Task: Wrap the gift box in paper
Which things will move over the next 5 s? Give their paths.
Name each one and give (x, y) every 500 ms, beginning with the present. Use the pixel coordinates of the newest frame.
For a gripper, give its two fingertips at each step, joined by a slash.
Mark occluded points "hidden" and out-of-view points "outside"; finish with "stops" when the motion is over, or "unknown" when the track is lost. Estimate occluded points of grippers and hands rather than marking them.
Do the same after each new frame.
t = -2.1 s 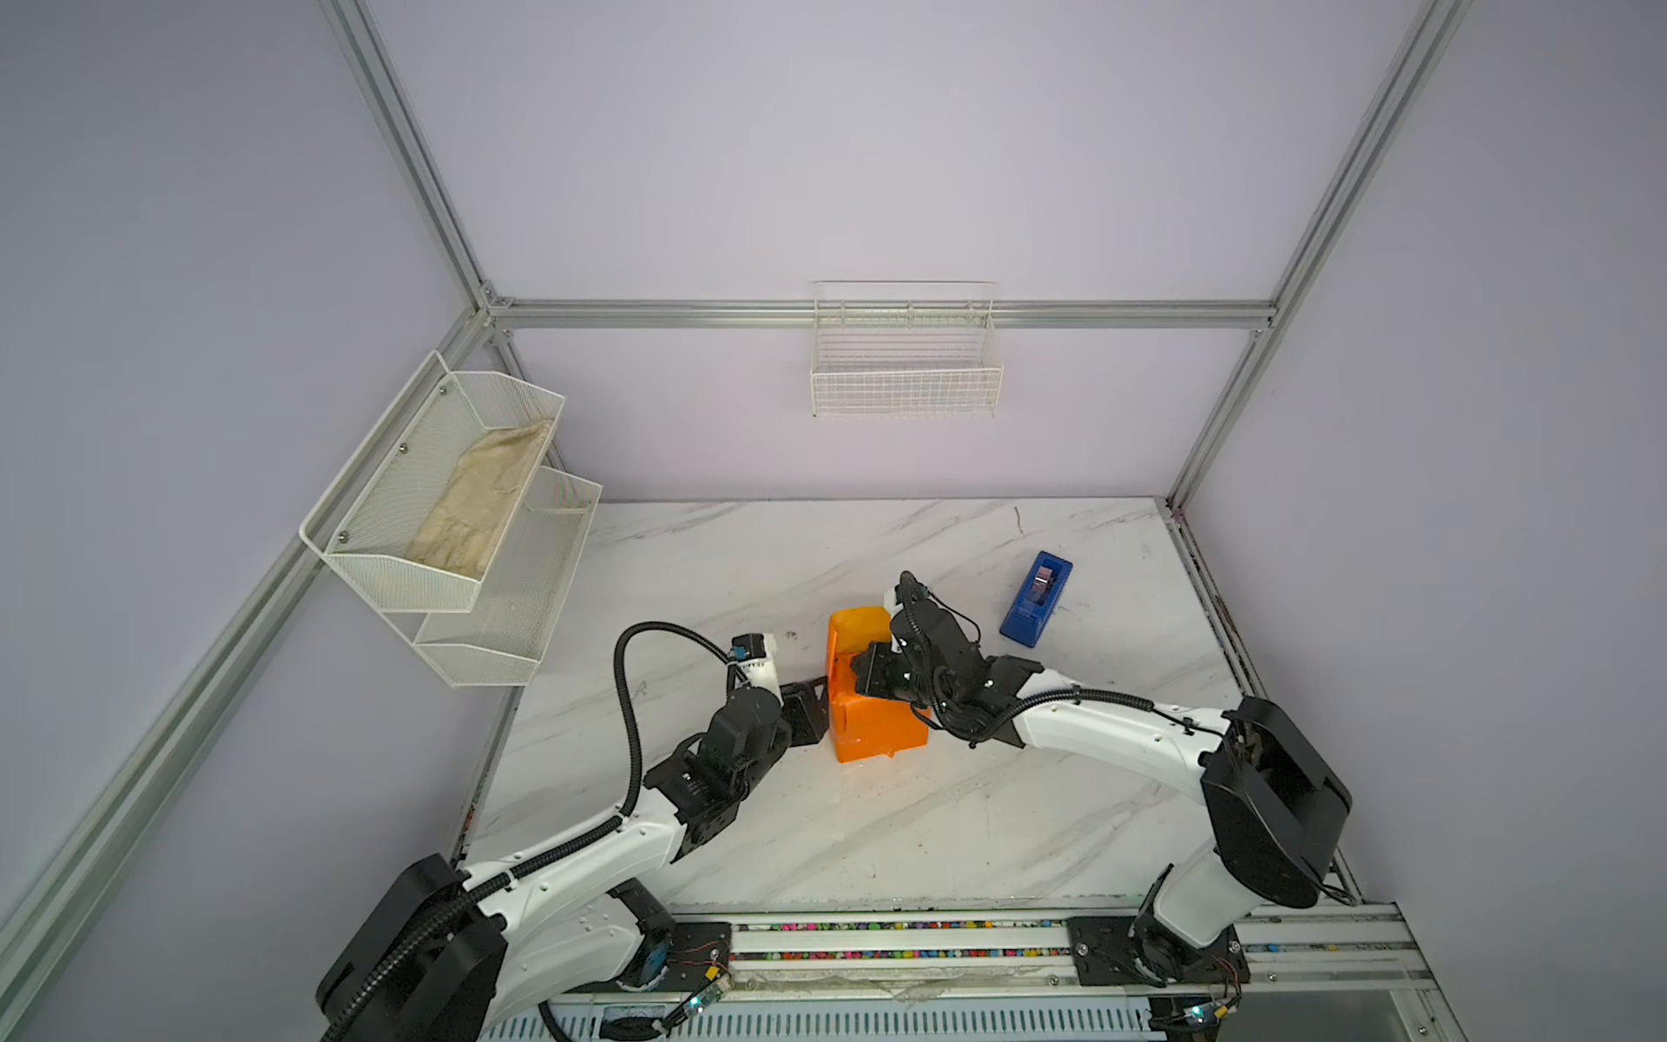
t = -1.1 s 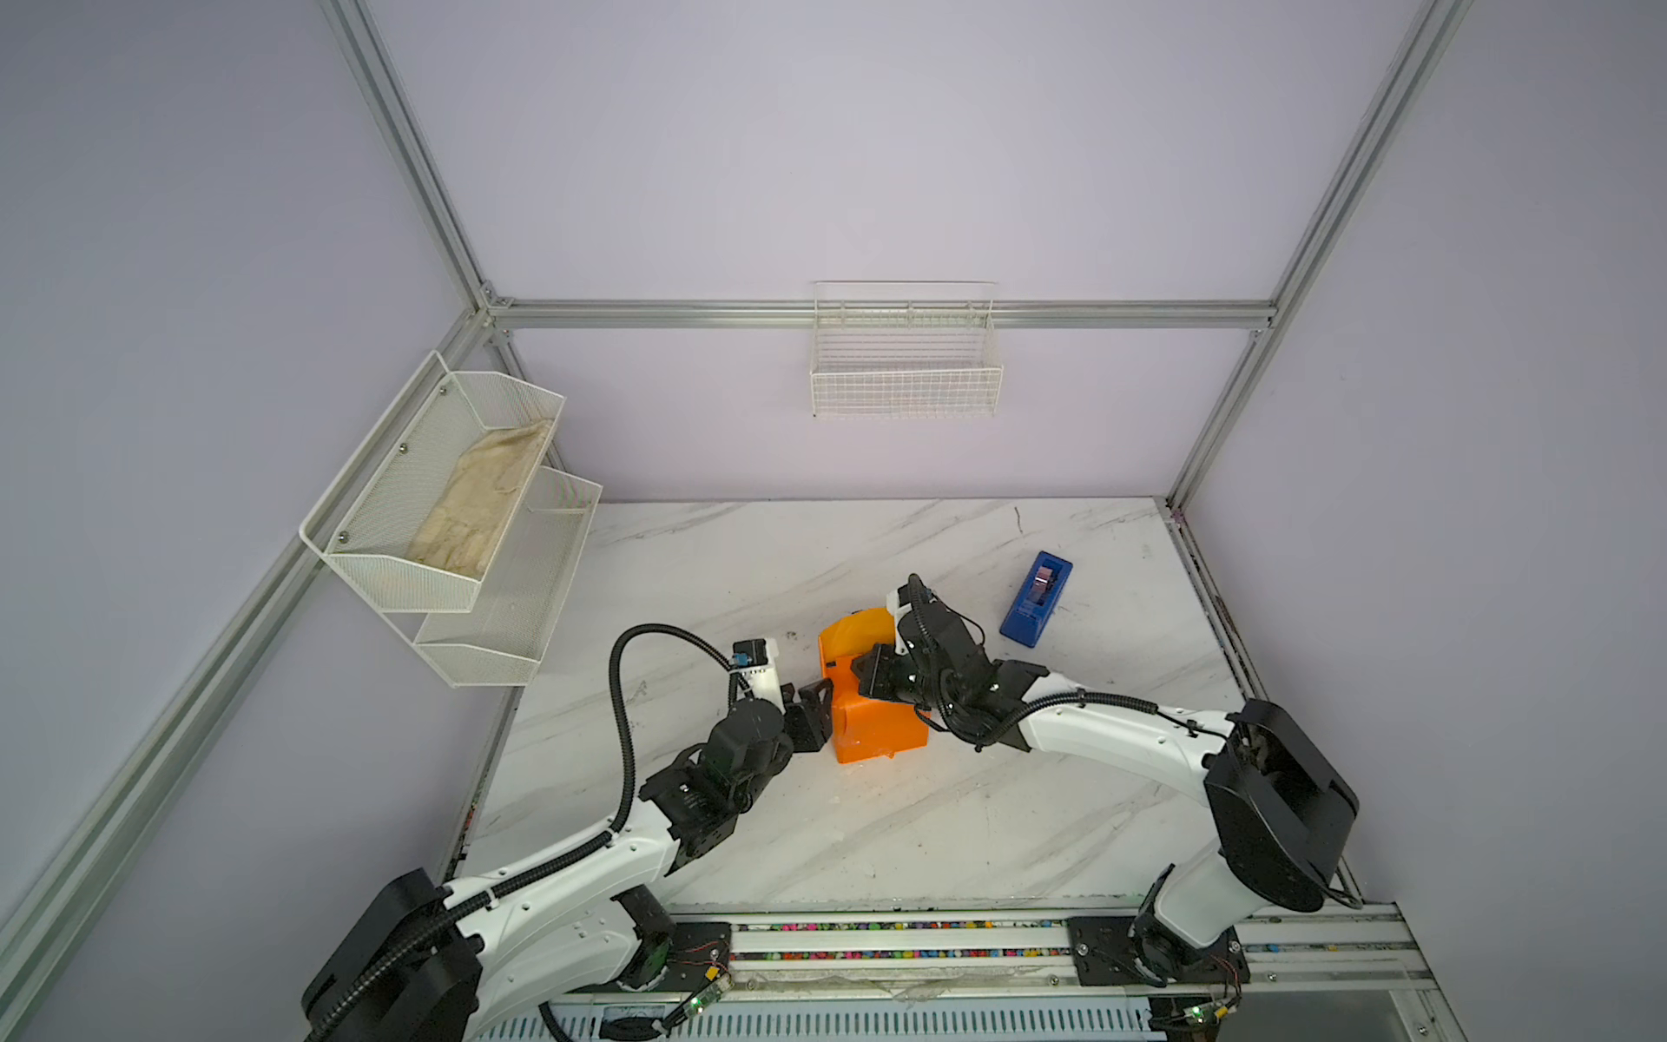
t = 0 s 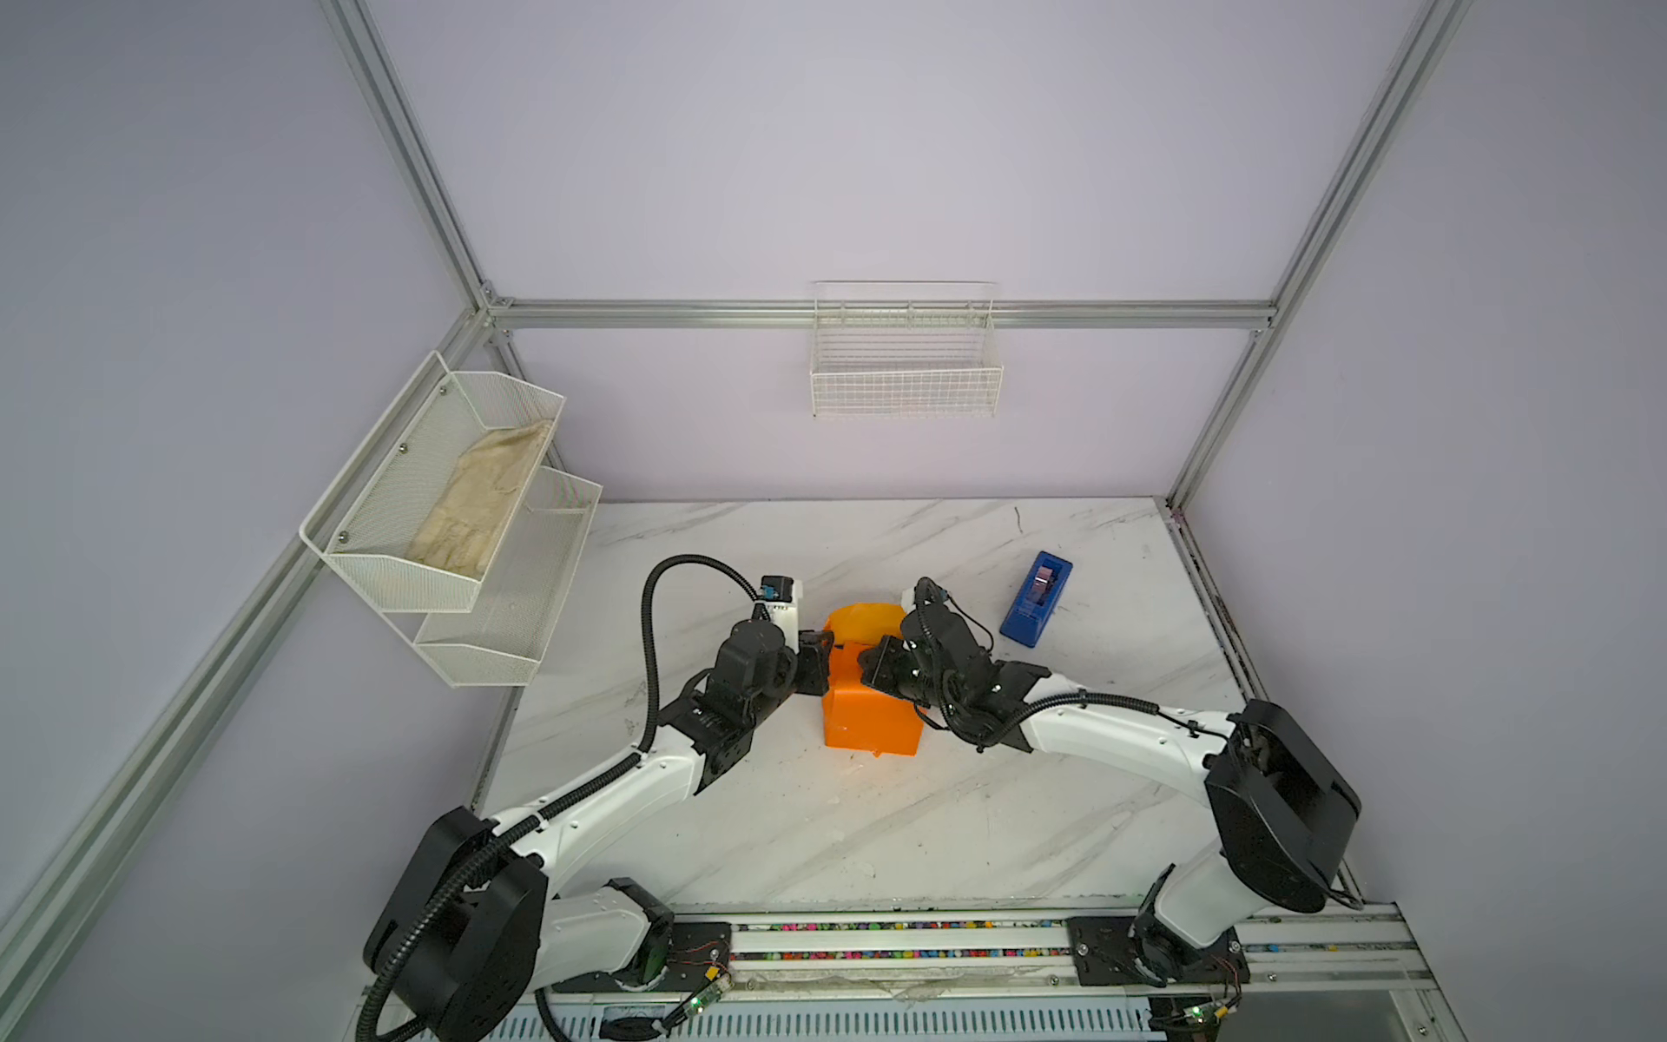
robot's left gripper: (816, 633)/(832, 635) (783, 631)/(804, 628) (807, 673)/(828, 670) (811, 662)/(834, 660) (820, 669)/(844, 668) (821, 677)/(842, 676) (820, 680)/(840, 678) (820, 680)/(841, 679) (813, 670)/(844, 668) (834, 677)/(861, 672) (833, 677)/(859, 672)

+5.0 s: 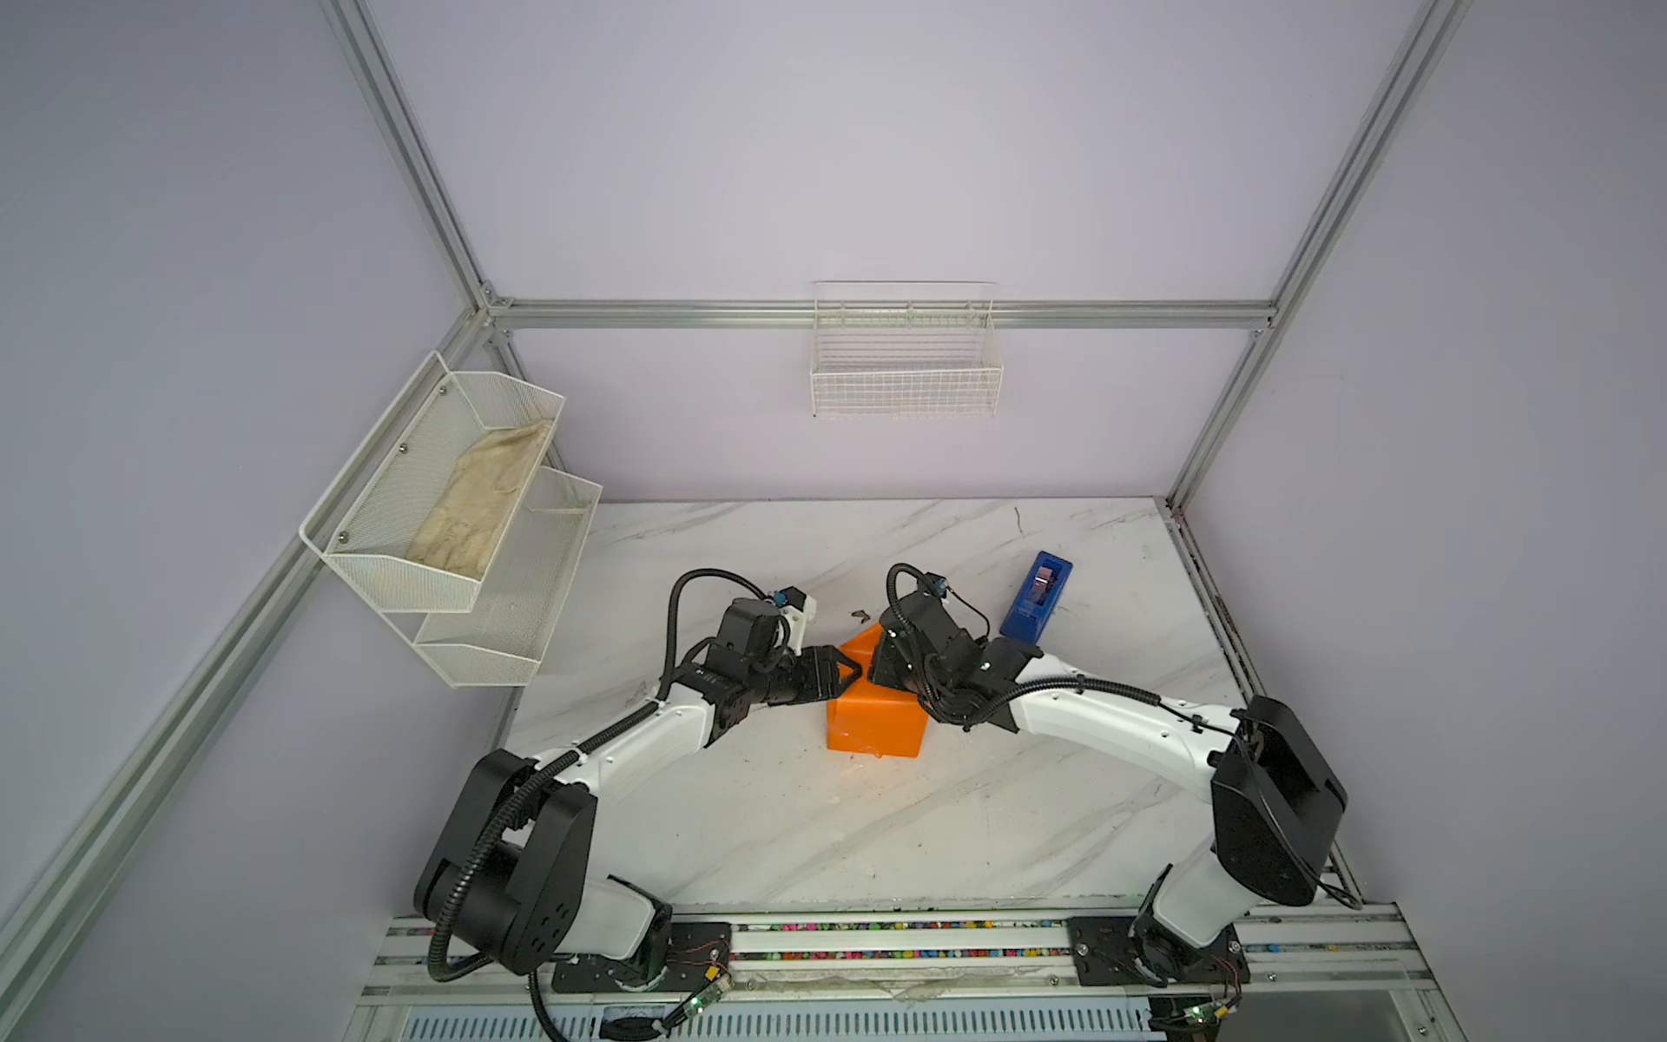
robot's right gripper: (884, 654)/(885, 654) (890, 653)/(890, 653) (872, 659)/(872, 659) (866, 640)/(866, 640) (875, 651)/(875, 651) (882, 644)/(883, 644) (977, 602)/(993, 610) (943, 664)/(962, 671) (926, 706)/(946, 713) (926, 677)/(944, 684) (921, 666)/(938, 673)

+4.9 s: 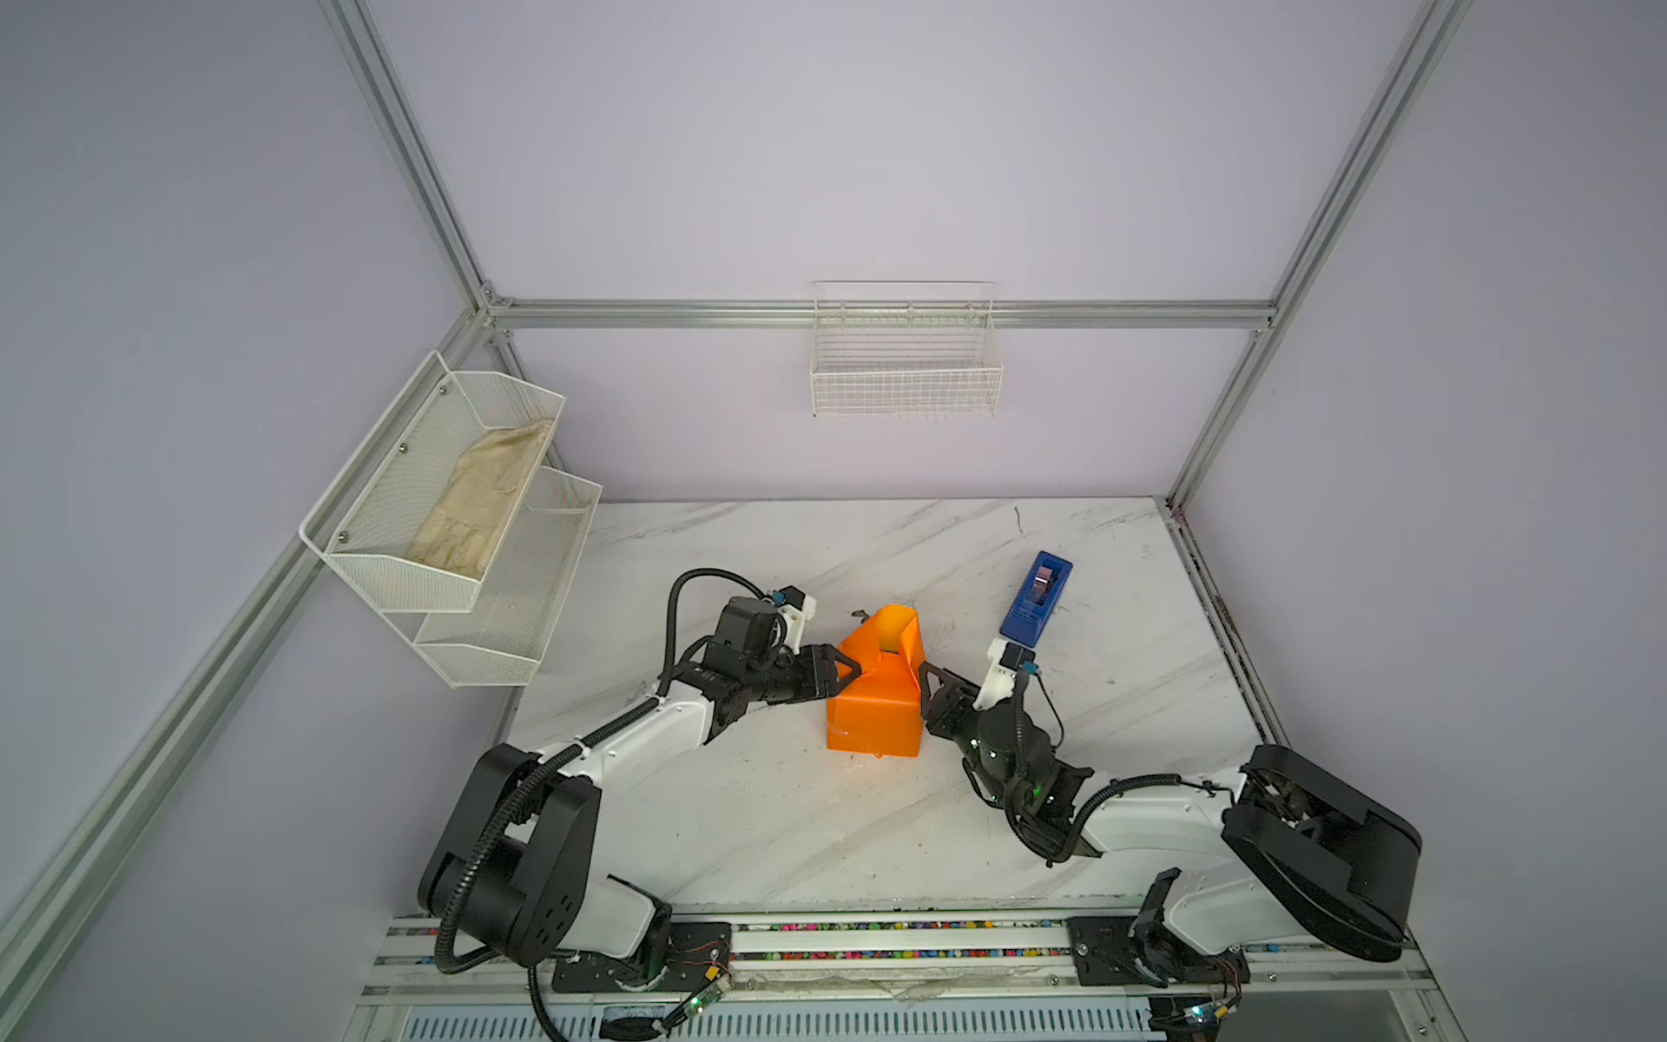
robot's right gripper: (922, 666)/(939, 673) (910, 670)/(931, 677) (896, 670)/(922, 678) (891, 666)/(921, 672) (886, 661)/(909, 660) (882, 659)/(895, 653) (880, 664)/(889, 658) (880, 667)/(888, 662) (876, 668)/(880, 665) (874, 656)/(874, 656) (874, 650)/(879, 646)

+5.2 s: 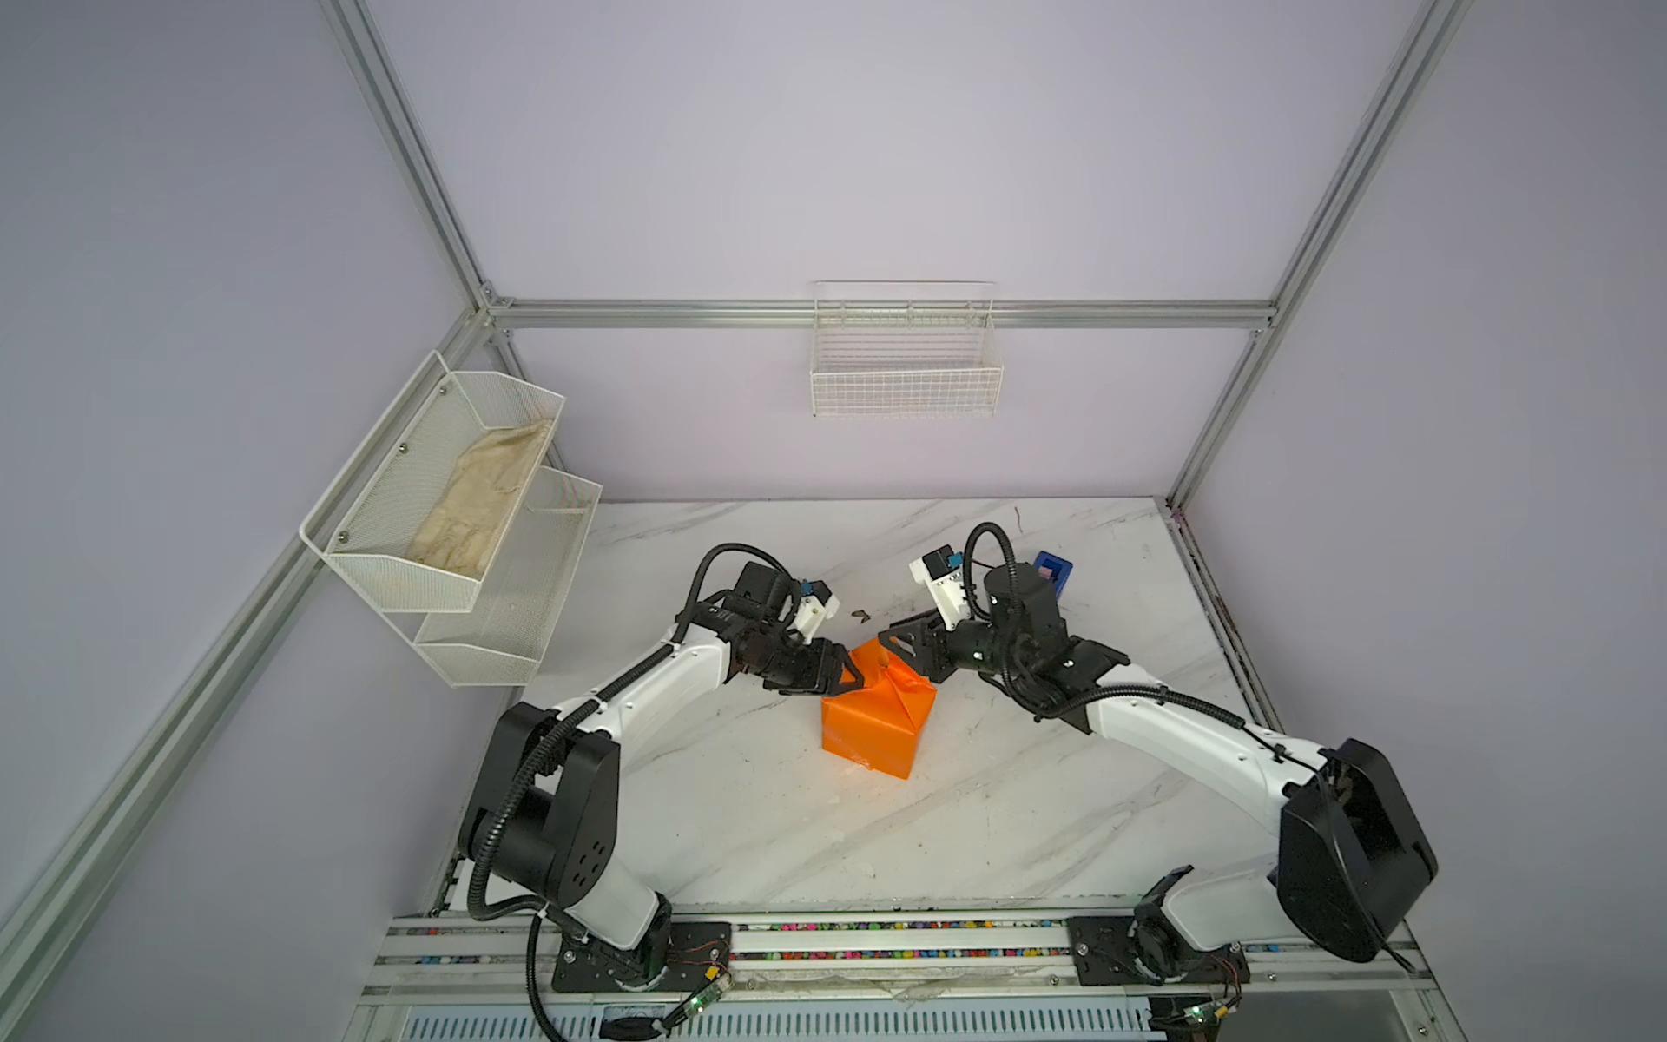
gift box in orange paper: (875, 706) (875, 706) (875, 706) (877, 708) (879, 709) (880, 709) (880, 709) (882, 709) (893, 700) (909, 685) (912, 690)
robot's left gripper: (831, 689)/(860, 689) (831, 689)/(861, 689) (832, 689)/(861, 689) (832, 689)/(861, 689) (828, 683)/(860, 683) (841, 675)/(870, 673) (837, 660)/(864, 657) (846, 653)/(862, 650) (820, 656)/(849, 651) (842, 673)/(869, 662) (876, 682)/(901, 671)
robot's right gripper: (879, 638)/(889, 631) (873, 646)/(897, 633) (872, 663)/(886, 655) (879, 666)/(879, 666) (886, 665)/(886, 665) (887, 664)/(888, 664) (887, 665)/(888, 664) (888, 664)/(889, 663) (901, 649)/(902, 649) (919, 644)/(919, 644) (927, 650)/(928, 650)

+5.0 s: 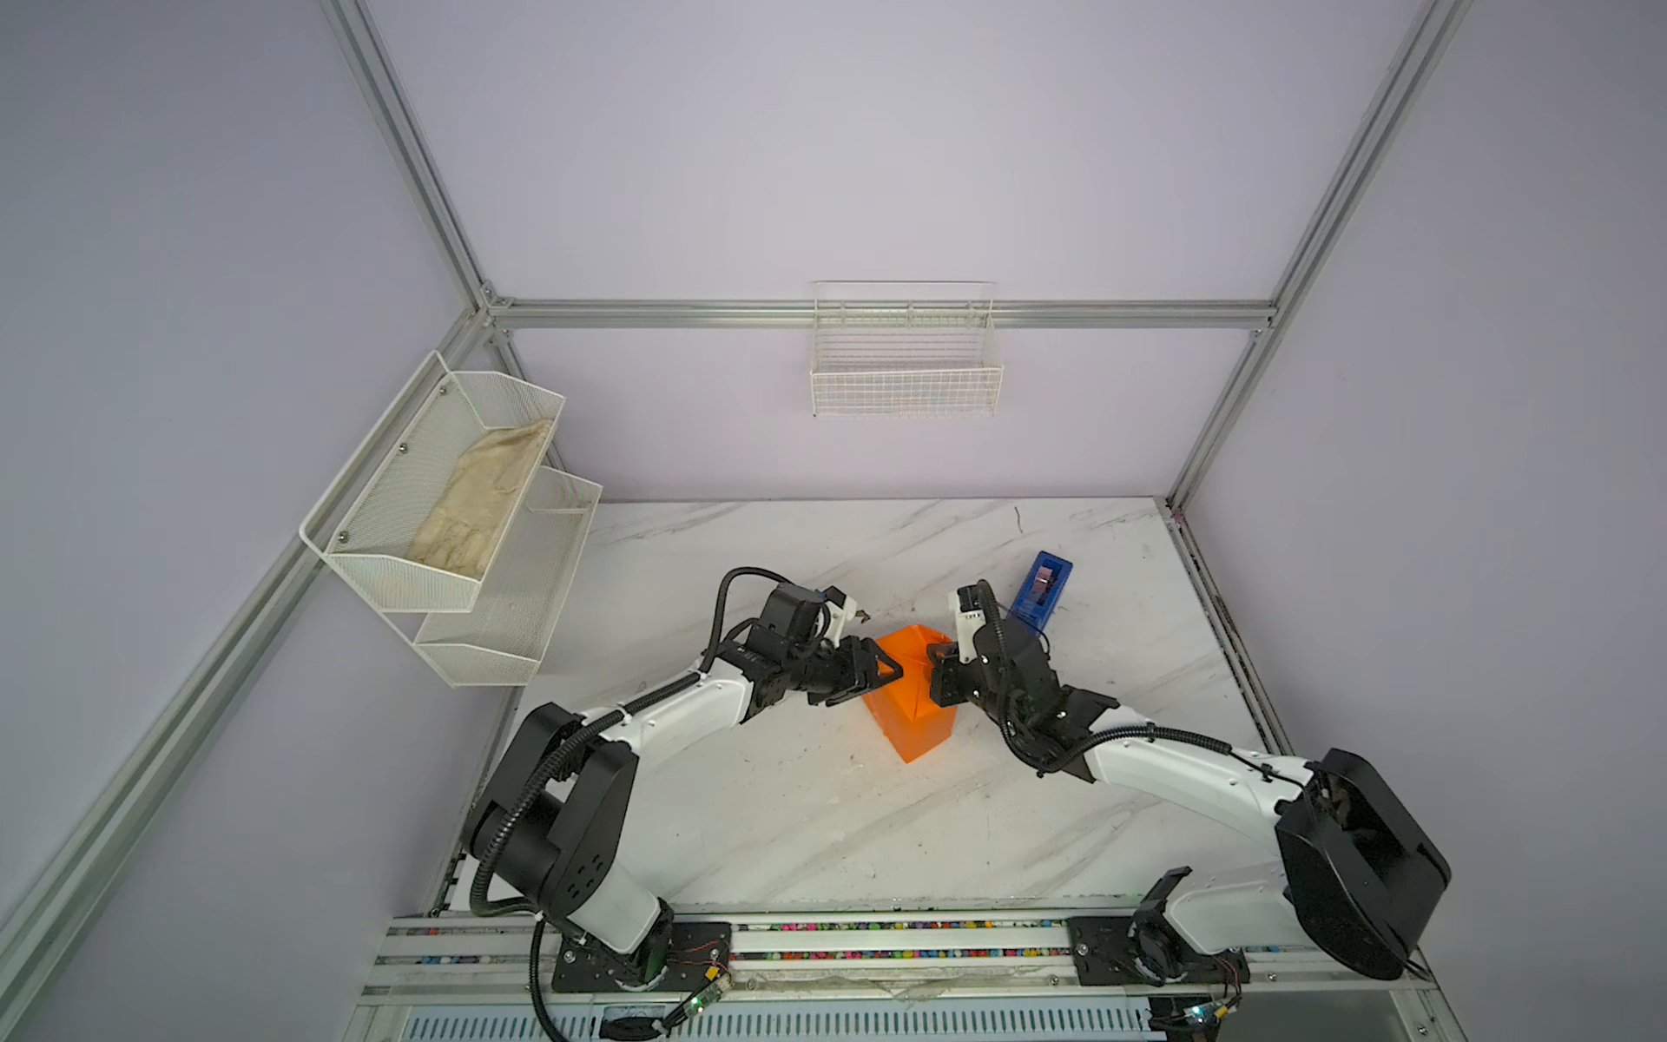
robot's left gripper: (876, 682)/(901, 671) (877, 683)/(903, 672) (878, 683)/(903, 672) (877, 683)/(902, 672) (878, 682)/(903, 671) (878, 682)/(903, 671) (867, 677)/(894, 668) (872, 630)/(903, 621) (880, 645)/(912, 640) (856, 667)/(895, 662) (858, 667)/(894, 662)
robot's right gripper: (927, 650)/(928, 650) (919, 656)/(929, 653) (908, 661)/(929, 655) (902, 663)/(927, 655) (908, 656)/(930, 648) (897, 666)/(920, 658) (888, 675)/(916, 666) (886, 677)/(917, 666) (887, 678)/(918, 667) (887, 678)/(918, 667) (882, 689)/(908, 678)

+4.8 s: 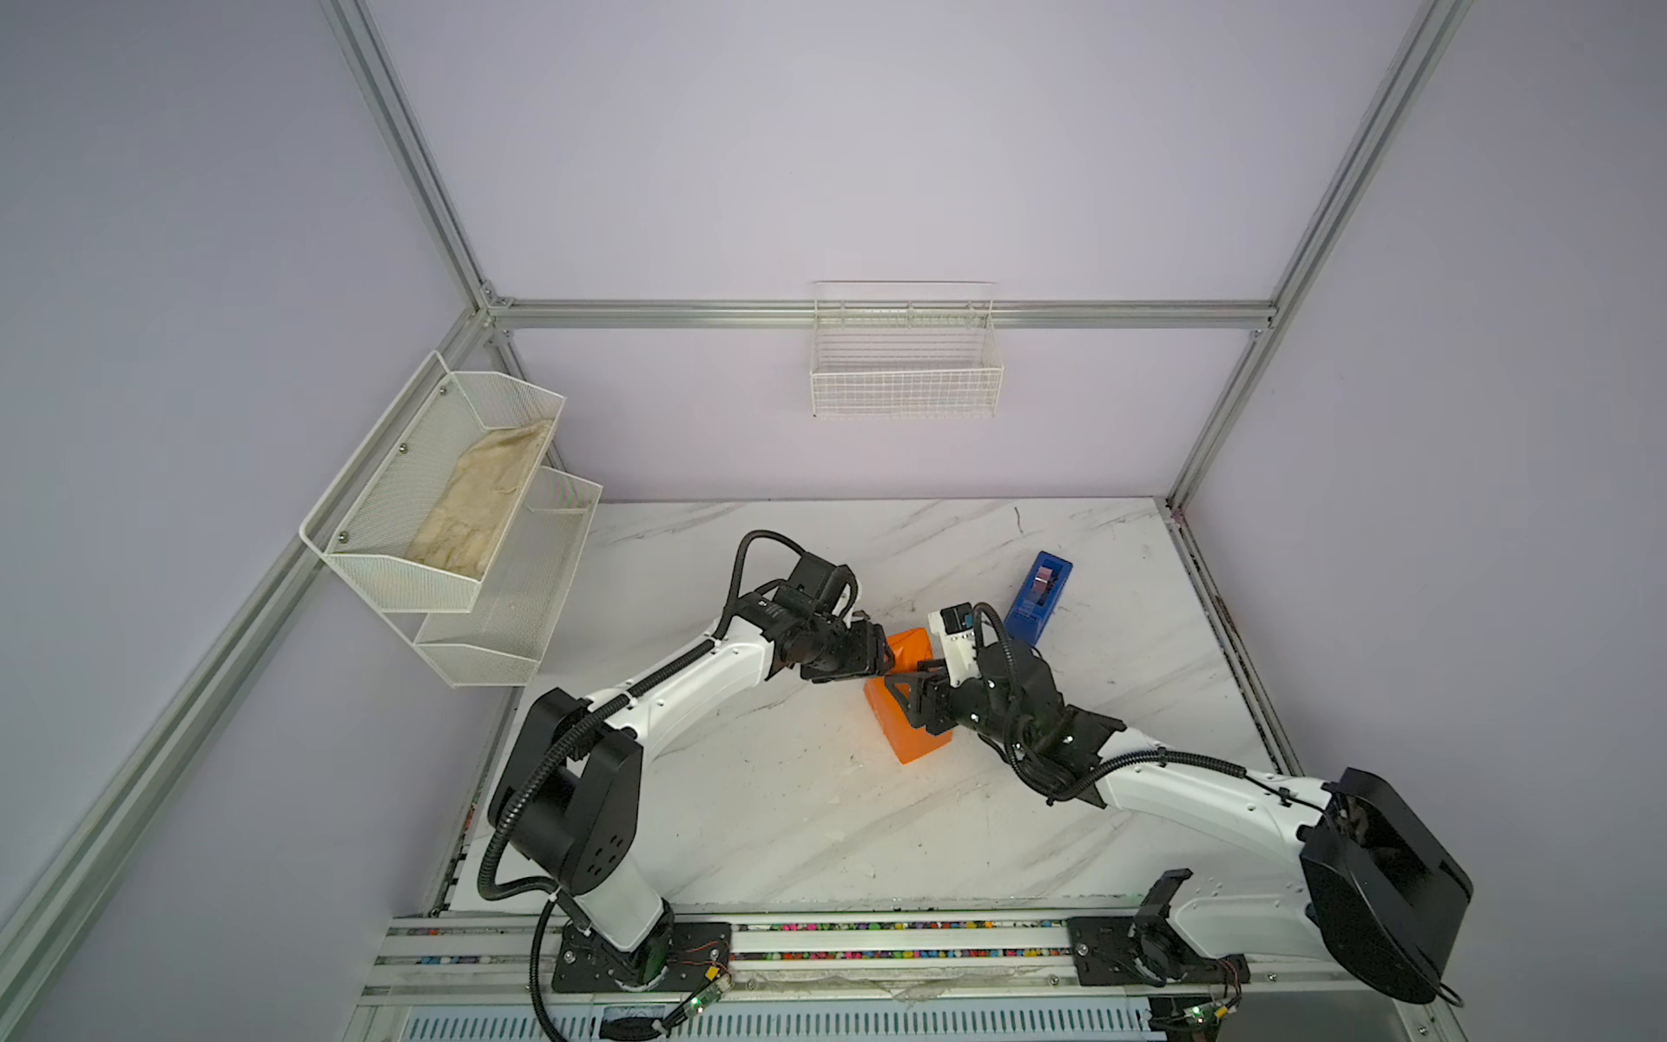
robot's left gripper: (857, 667)/(894, 662) (858, 666)/(894, 661) (860, 619)/(900, 623) (889, 639)/(921, 648) (884, 644)/(904, 648) (882, 647)/(902, 651) (882, 648)/(901, 651) (869, 661)/(890, 662) (873, 669)/(896, 666) (866, 662)/(892, 659) (881, 607)/(902, 614)
robot's right gripper: (885, 682)/(914, 670) (886, 687)/(907, 681) (896, 683)/(912, 681) (897, 684)/(913, 681) (896, 684)/(914, 681) (933, 664)/(954, 678) (928, 694)/(946, 725) (940, 670)/(954, 690) (953, 624)/(963, 631) (901, 663)/(904, 665) (904, 663)/(905, 664)

